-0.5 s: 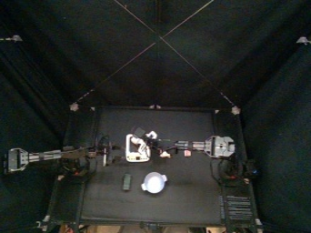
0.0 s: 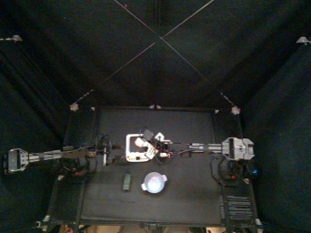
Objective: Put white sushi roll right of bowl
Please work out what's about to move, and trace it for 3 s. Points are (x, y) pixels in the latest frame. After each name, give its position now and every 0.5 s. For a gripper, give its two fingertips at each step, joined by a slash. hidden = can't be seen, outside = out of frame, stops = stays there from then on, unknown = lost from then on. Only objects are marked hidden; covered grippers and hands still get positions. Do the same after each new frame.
white sushi roll: (139, 143) (158, 160) (174, 175) (176, 177) (179, 179) stops
right gripper: (136, 144)/(139, 139) (155, 163)/(156, 157) (170, 178)/(170, 172) (173, 180)/(173, 174) (175, 182)/(175, 175) stops

